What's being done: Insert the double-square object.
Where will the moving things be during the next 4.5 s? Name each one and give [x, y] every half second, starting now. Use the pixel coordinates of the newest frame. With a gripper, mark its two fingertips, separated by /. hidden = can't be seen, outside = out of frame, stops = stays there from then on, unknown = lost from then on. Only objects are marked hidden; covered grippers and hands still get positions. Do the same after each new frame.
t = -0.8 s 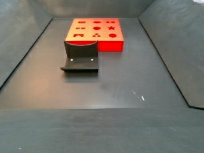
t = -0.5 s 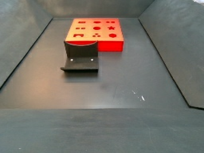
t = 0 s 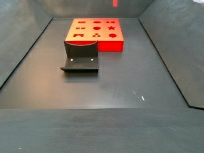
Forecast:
red double-square peg: [115, 1] [111, 1] [106, 3] [98, 5] [89, 7] [85, 9] [82, 11] [80, 13] [80, 15] [79, 18]
robot gripper: outside outside outside outside outside outside outside [79, 9]/[80, 7] [79, 10]/[80, 8] [78, 14]/[79, 11]

